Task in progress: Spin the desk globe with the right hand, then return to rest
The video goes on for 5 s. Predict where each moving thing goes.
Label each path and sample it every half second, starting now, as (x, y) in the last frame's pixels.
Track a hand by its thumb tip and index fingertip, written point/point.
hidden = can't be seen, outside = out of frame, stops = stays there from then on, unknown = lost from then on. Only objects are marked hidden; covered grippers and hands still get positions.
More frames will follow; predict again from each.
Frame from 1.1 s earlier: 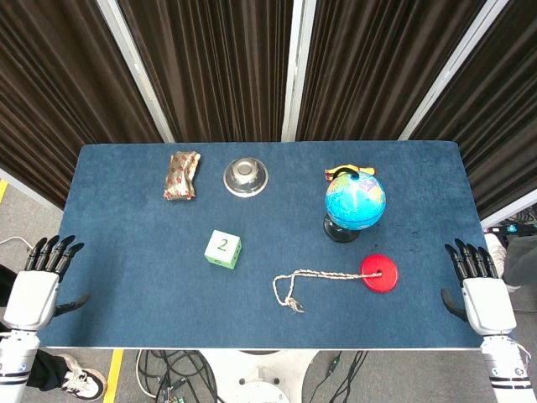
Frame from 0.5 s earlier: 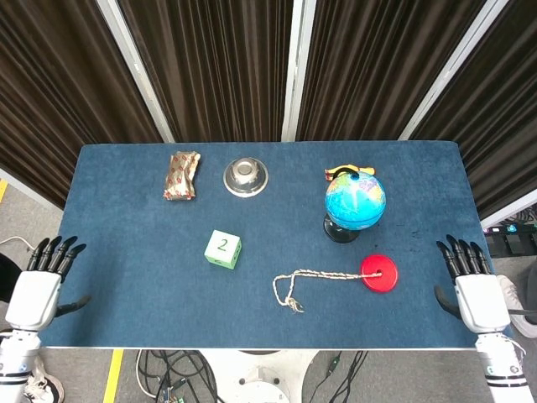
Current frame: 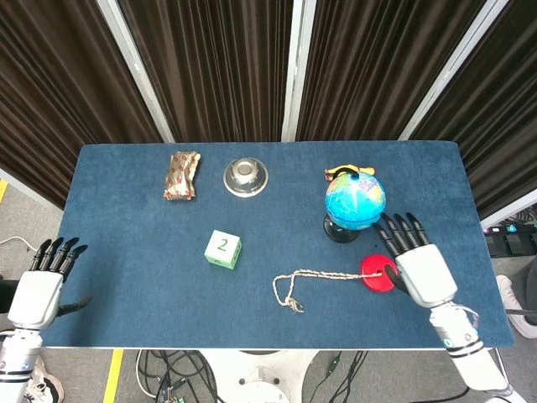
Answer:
right robot hand: (386, 266)/(374, 224) (362, 264)/(341, 225) (368, 262)/(350, 222) (391, 256)/(380, 214) (407, 252)/(401, 208) (382, 256)/(370, 214) (384, 254)/(372, 213) (409, 249)/(403, 205) (403, 254)/(394, 211) (374, 263)/(359, 223) (398, 256)/(388, 215)

